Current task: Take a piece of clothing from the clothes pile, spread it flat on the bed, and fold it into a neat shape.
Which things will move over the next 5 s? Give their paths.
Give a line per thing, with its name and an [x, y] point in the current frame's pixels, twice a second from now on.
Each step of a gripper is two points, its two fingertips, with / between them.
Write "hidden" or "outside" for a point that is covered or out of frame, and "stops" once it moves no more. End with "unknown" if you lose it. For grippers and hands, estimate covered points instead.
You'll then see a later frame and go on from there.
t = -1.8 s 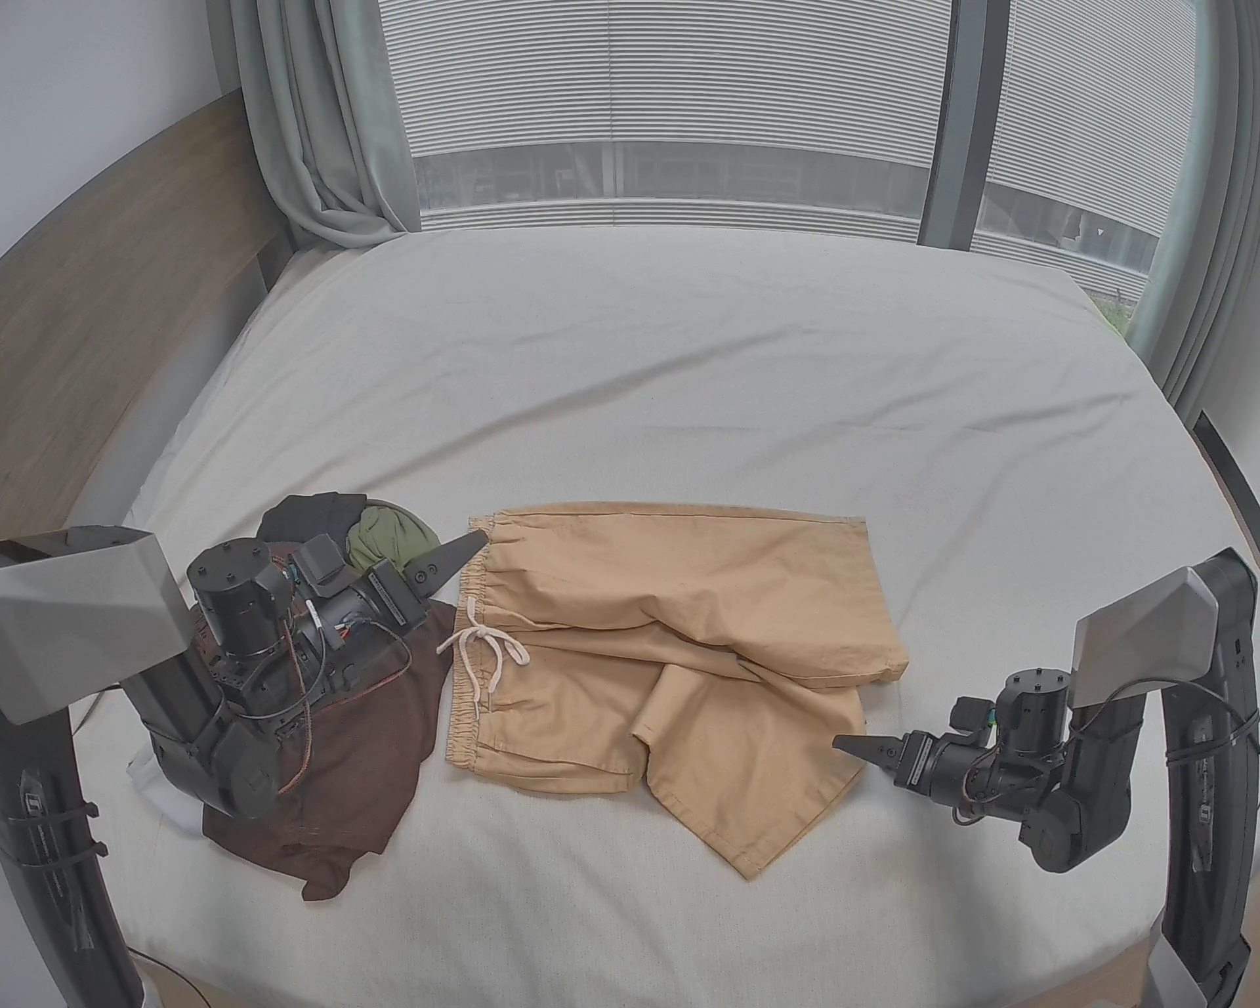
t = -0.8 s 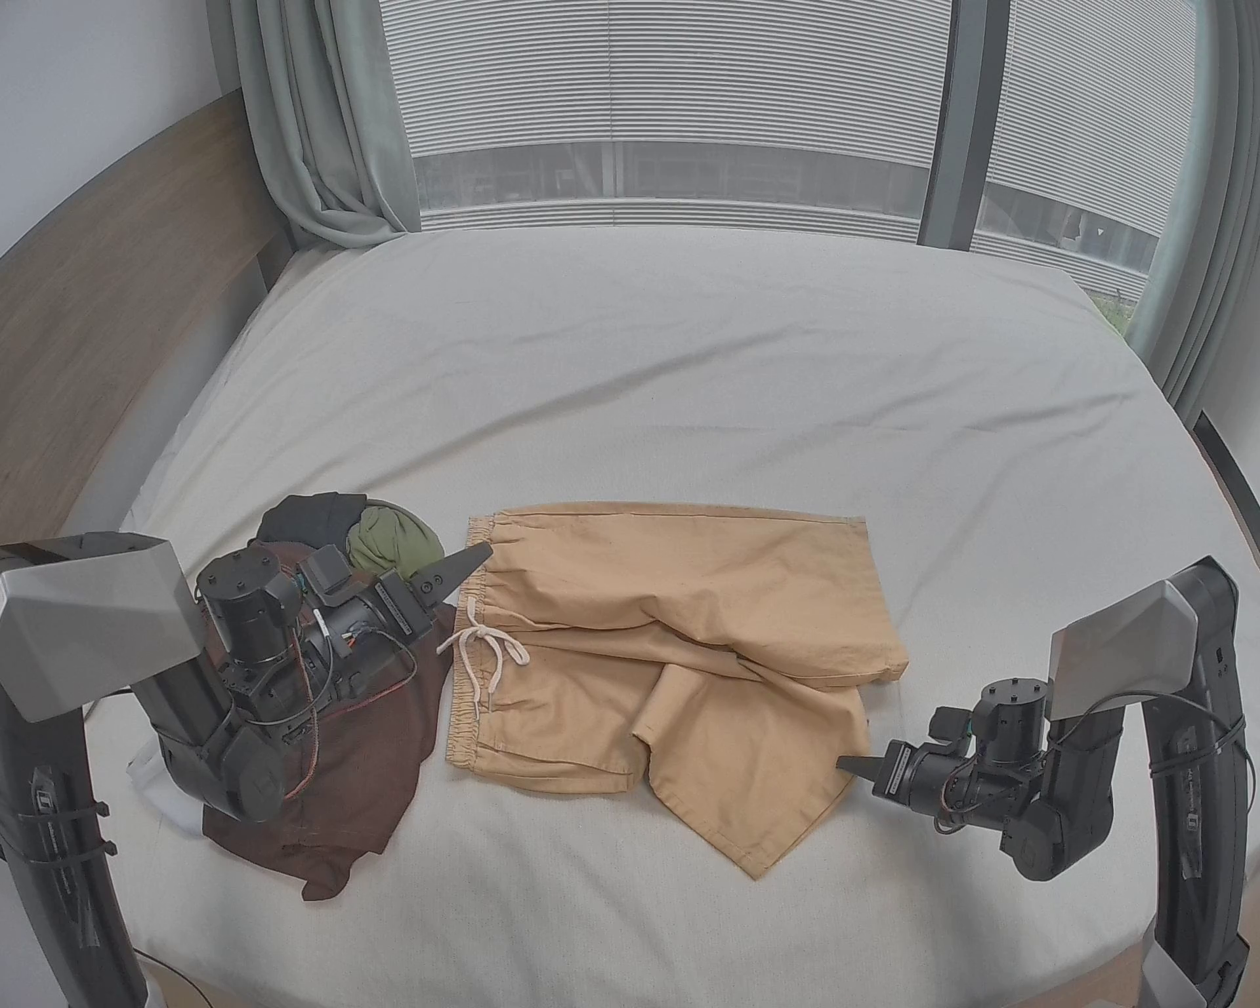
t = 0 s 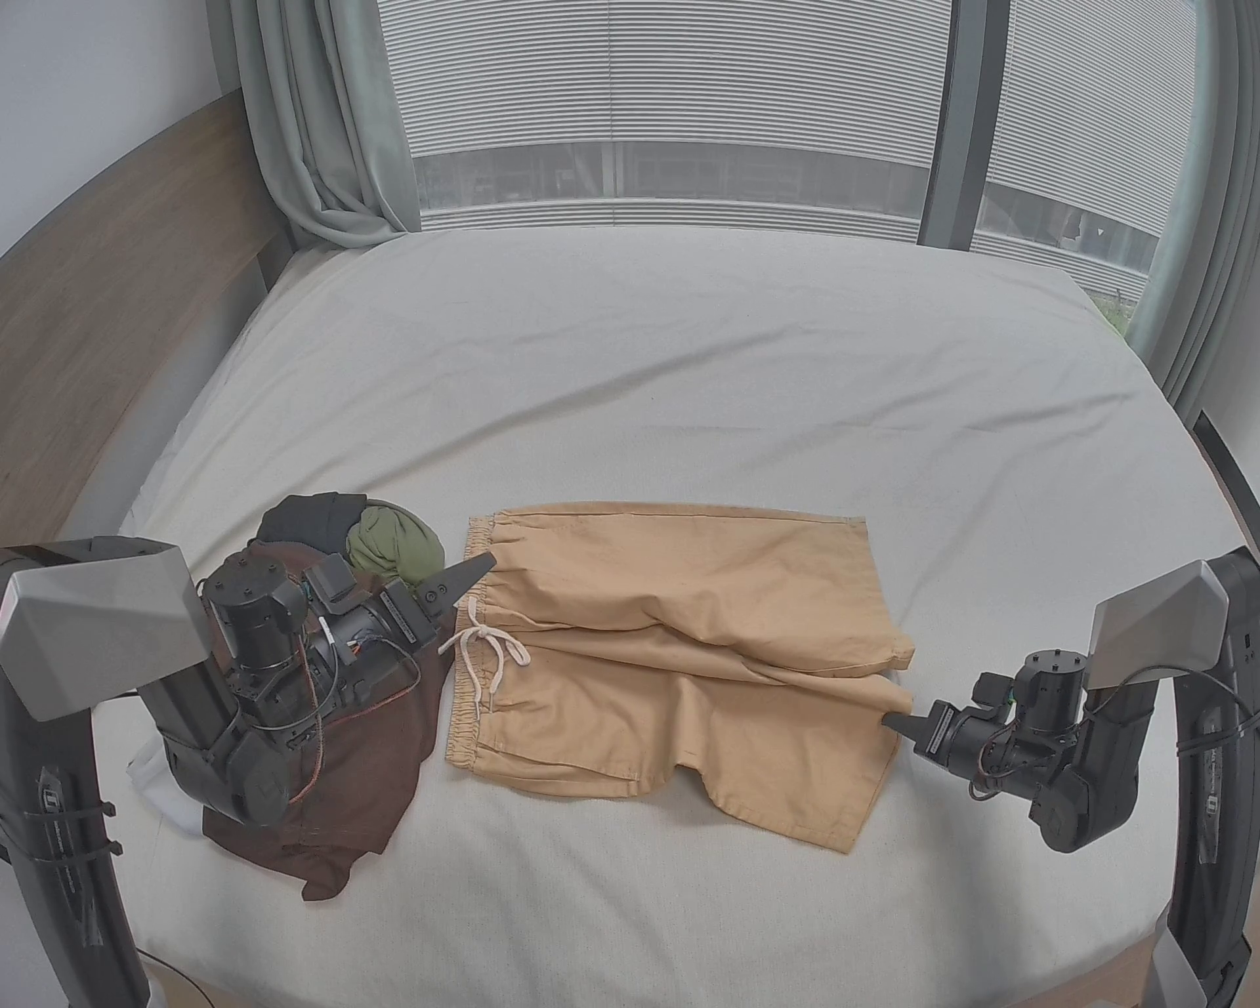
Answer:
robot's left gripper: [443, 593]/[489, 559] [445, 609]/[495, 581] [447, 644]/[499, 616] [442, 687]/[495, 658] [438, 729]/[494, 699] [446, 751]/[503, 722] [462, 748]/[498, 730] [478, 740]/[482, 738] stops
robot's right gripper: [888, 715]/[891, 716] [896, 705]/[898, 706] [875, 692]/[918, 717] [880, 686]/[924, 709] [880, 685]/[924, 708] [879, 686]/[923, 708] [879, 685]/[923, 708] [863, 736]/[912, 751] [841, 786]/[894, 796] [819, 812]/[878, 818] [810, 814]/[868, 826]

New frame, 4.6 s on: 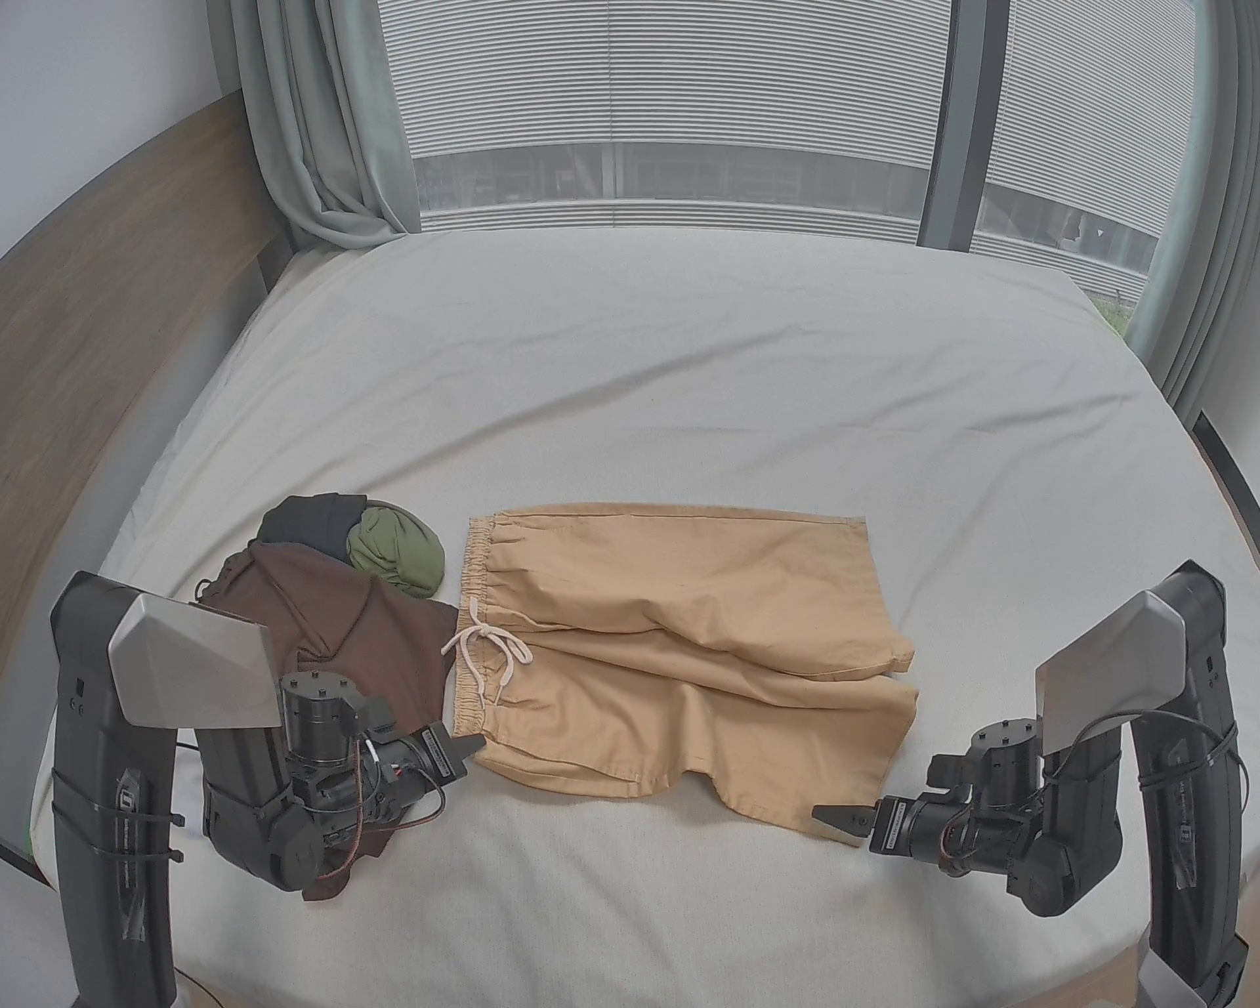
tan drawstring shorts: [687, 661] [688, 662] [689, 663] [690, 673] [694, 696] [691, 711] [689, 717] [690, 716] [697, 699] [700, 683] [698, 671]
robot's left gripper: [478, 739]/[482, 737] [478, 739]/[482, 737] [478, 739]/[482, 737] [477, 759]/[481, 757] [465, 808]/[470, 807] [455, 844]/[460, 844] [452, 848]/[457, 848] [453, 854]/[458, 854] [464, 768]/[468, 766] [466, 711]/[470, 709] [466, 696]/[470, 693]
robot's right gripper: [816, 814]/[875, 822] [816, 817]/[863, 826] [844, 819]/[848, 820] [860, 829]/[864, 829] [877, 858]/[881, 858] [885, 870]/[889, 870] [887, 877]/[891, 877] [888, 881]/[892, 881] [890, 833]/[894, 833] [900, 778]/[903, 778] [913, 736]/[917, 737]

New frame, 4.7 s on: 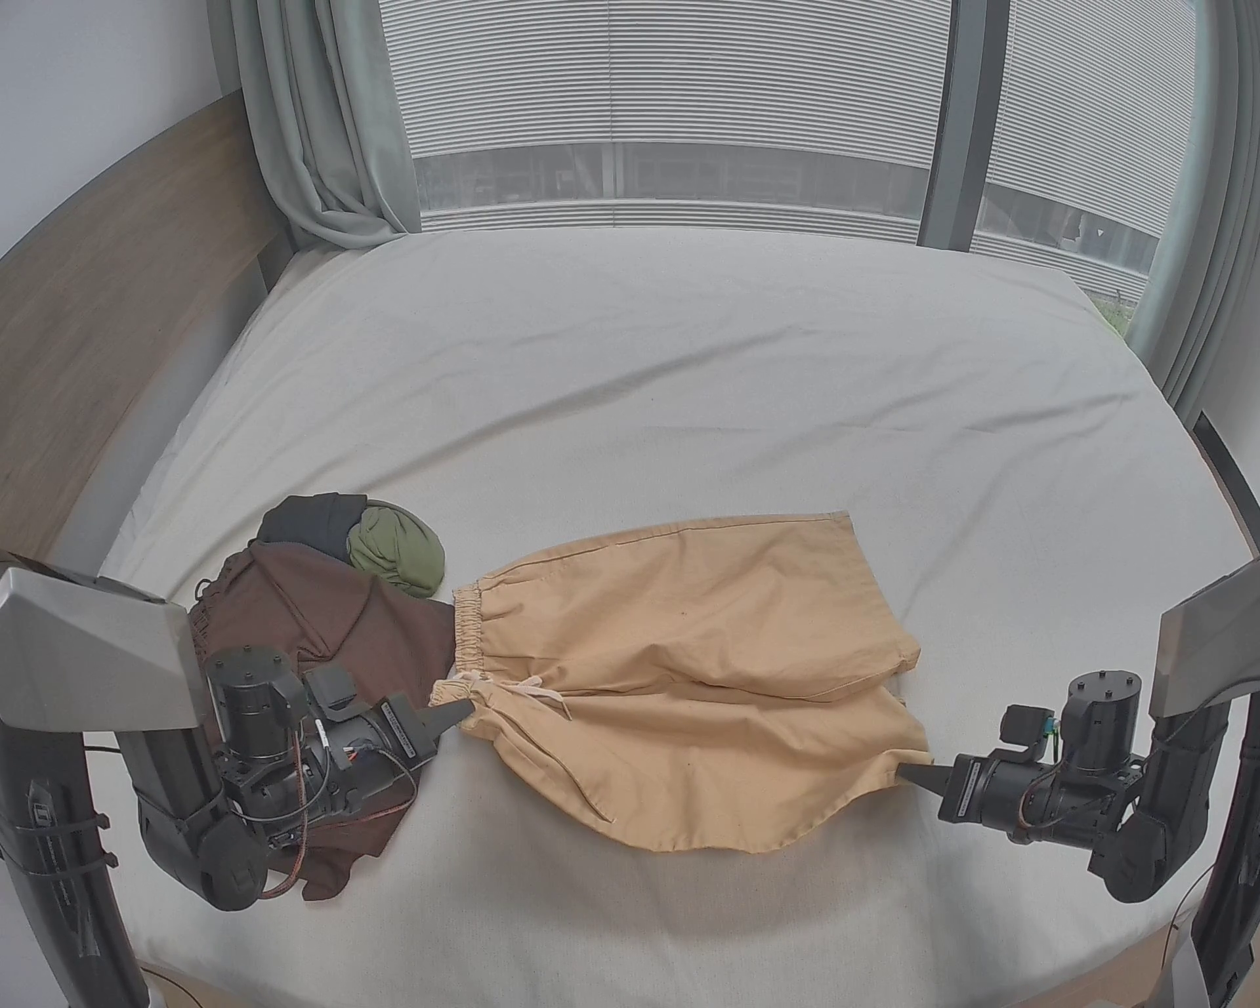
tan drawstring shorts: [699, 679] [698, 665] [697, 652] [700, 642] [703, 632] [705, 622] [709, 616] [705, 610] stops
robot's left gripper: [465, 706]/[469, 704] [467, 692]/[470, 689] [458, 677]/[461, 674] [449, 658]/[452, 655] [448, 644]/[451, 641] [443, 618]/[446, 614] [441, 609]/[444, 605] [446, 597]/[449, 593] [458, 583]/[462, 579] [469, 574]/[472, 570] [458, 575]/[461, 571]
robot's right gripper: [903, 765]/[906, 765] [917, 723]/[920, 724] [924, 695]/[927, 696] [931, 662]/[934, 663] [939, 633]/[941, 635] [941, 572]/[944, 574] [921, 516]/[924, 519] [902, 501]/[905, 504] [885, 488]/[888, 491] [870, 490]/[872, 493] [864, 490]/[867, 492]

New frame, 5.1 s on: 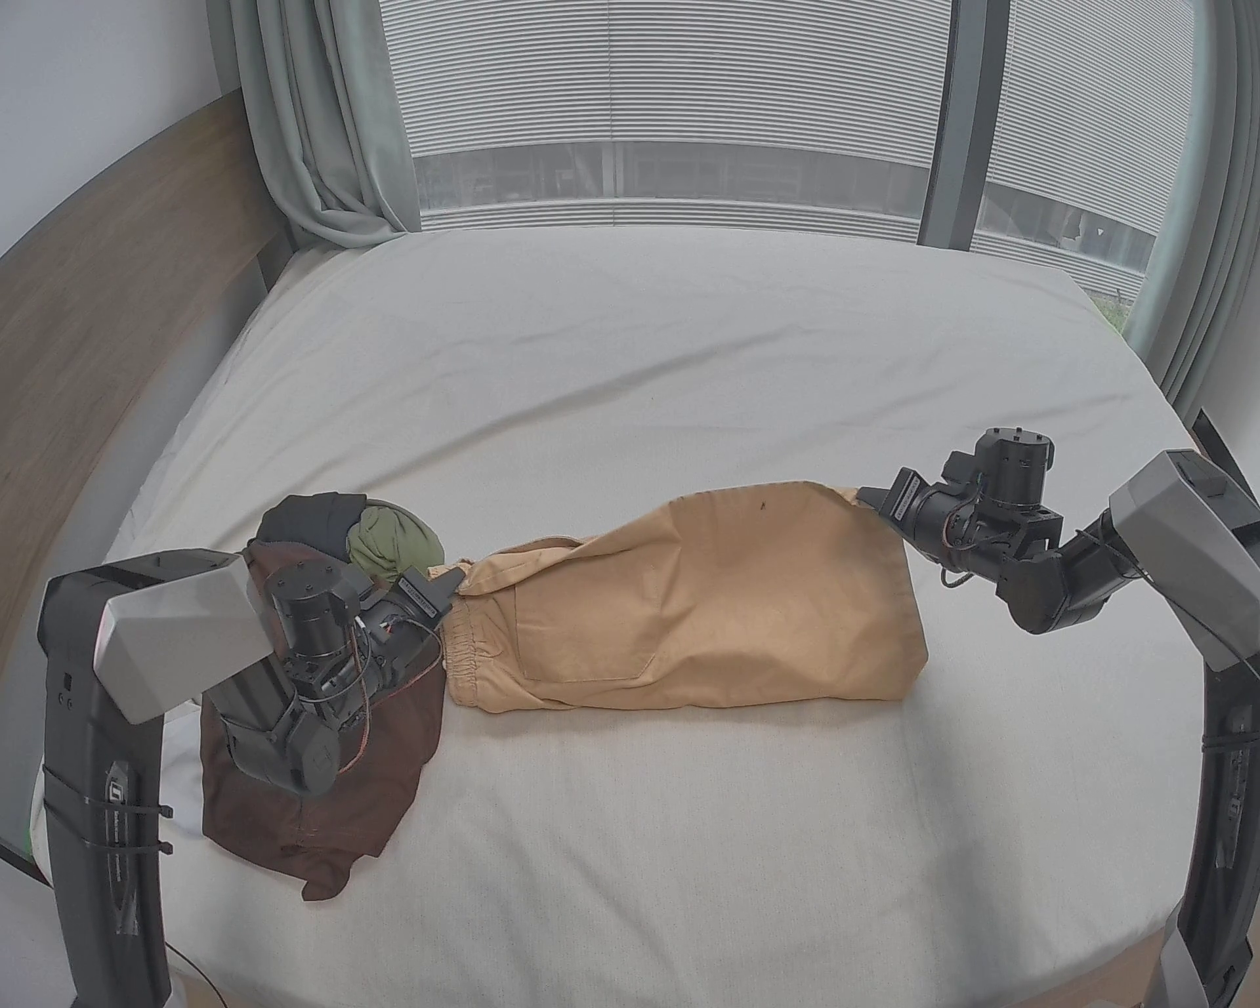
robot's left gripper: [455, 575]/[458, 571] [454, 574]/[457, 570] [457, 575]/[464, 565] [438, 574]/[475, 523] [432, 578]/[471, 527] [412, 582]/[470, 556] [403, 600]/[472, 596] [405, 613]/[475, 612] stops
robot's right gripper: [863, 491]/[865, 493] [859, 496]/[862, 498] [838, 477]/[873, 505] [837, 479]/[885, 518] [876, 509]/[922, 549] [898, 541]/[942, 577] [887, 579]/[932, 614] [887, 615]/[932, 649] [881, 651]/[926, 684] [850, 666]/[895, 701] [819, 636]/[858, 679]

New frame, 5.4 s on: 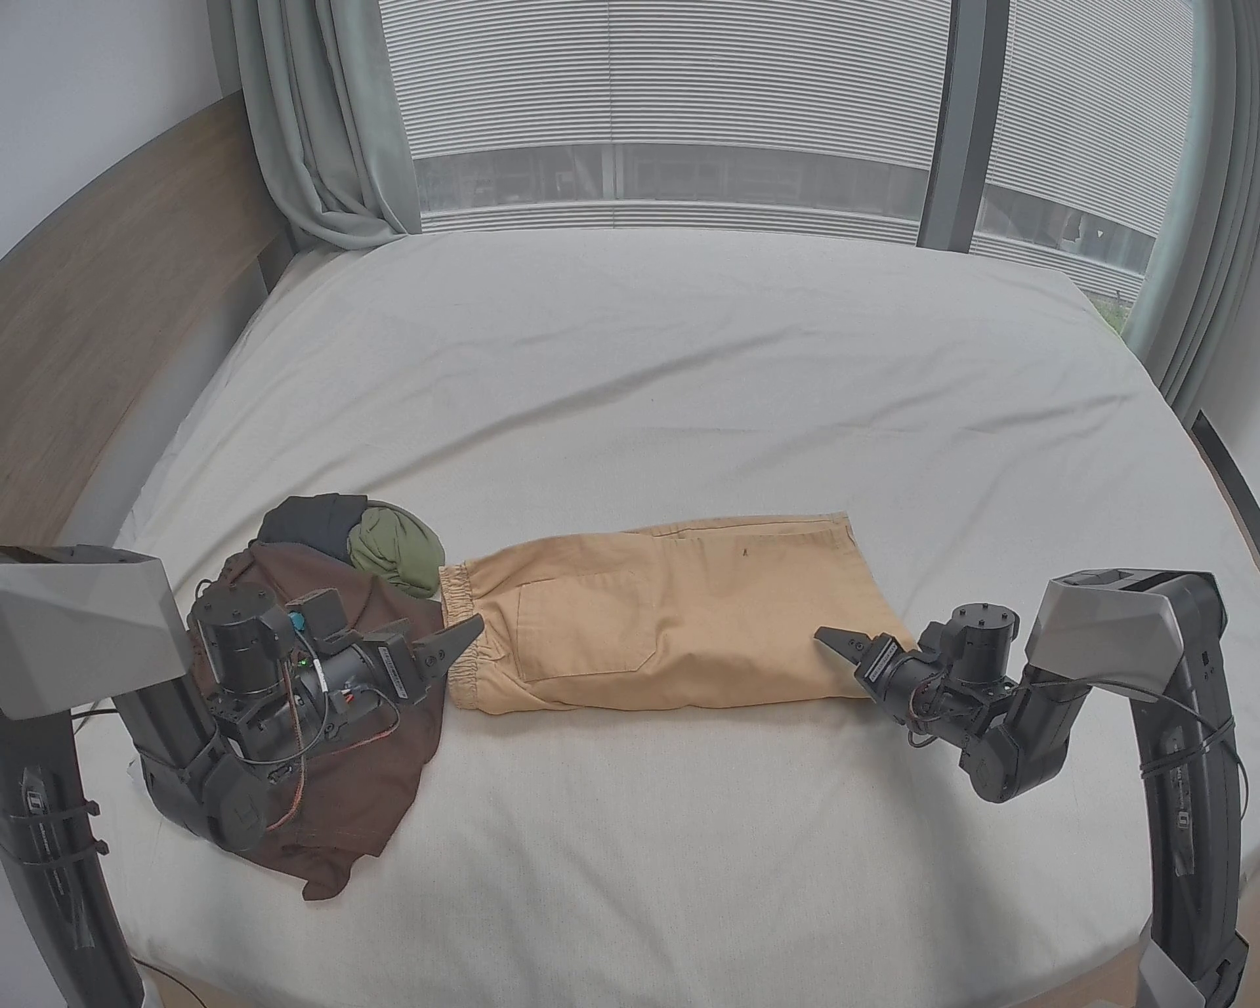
tan drawstring shorts: [679, 618] [681, 622] [697, 652] [731, 691] [744, 706] stops
robot's left gripper: [408, 621]/[478, 620] [409, 622]/[477, 618] [409, 624]/[477, 617] [417, 637]/[484, 630] [440, 643]/[503, 633] [450, 656]/[509, 640] [456, 667]/[511, 646] [472, 706]/[527, 684] [484, 739]/[538, 716] [506, 743]/[563, 718] [533, 728]/[586, 697]
robot's right gripper: [821, 633]/[858, 674] [833, 662]/[836, 665] [857, 705]/[861, 707] [907, 760]/[911, 761] [909, 769]/[927, 775] [890, 830]/[951, 836] [869, 837]/[931, 836] [826, 846]/[890, 834] [829, 825]/[890, 817] [830, 814]/[891, 807] [830, 813]/[890, 806]

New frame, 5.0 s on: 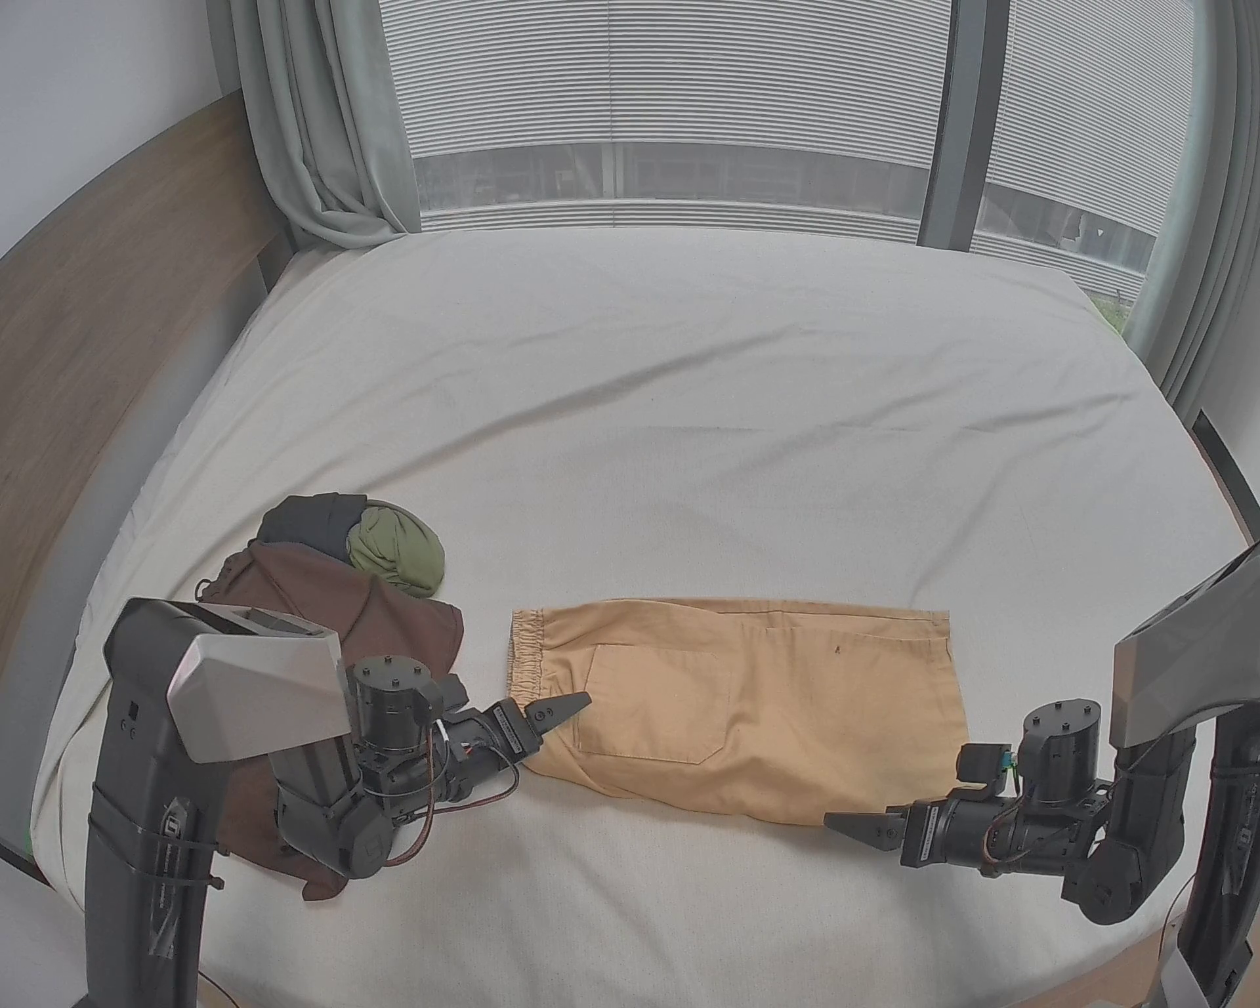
tan drawstring shorts: [748, 711] [750, 709] [736, 717] [699, 731] [656, 747] [636, 757] [649, 758] [676, 755] [696, 754] [711, 755] [726, 756]
robot's left gripper: [533, 728]/[586, 697] [542, 718]/[573, 698] [539, 724]/[549, 718] [491, 727]/[501, 720] [434, 733]/[444, 727] [401, 749]/[412, 745] [453, 735]/[465, 732] [545, 717]/[558, 716] [610, 723]/[625, 723] [671, 738]/[686, 739] [725, 747]/[740, 748]
robot's right gripper: [830, 813]/[890, 806] [828, 813]/[888, 806] [828, 813]/[888, 805] [827, 810]/[888, 803] [823, 812]/[884, 805] [820, 814]/[881, 807] [821, 811]/[882, 804] [822, 807]/[883, 799] [824, 801]/[884, 794] [827, 794]/[887, 787] [833, 777]/[892, 772]

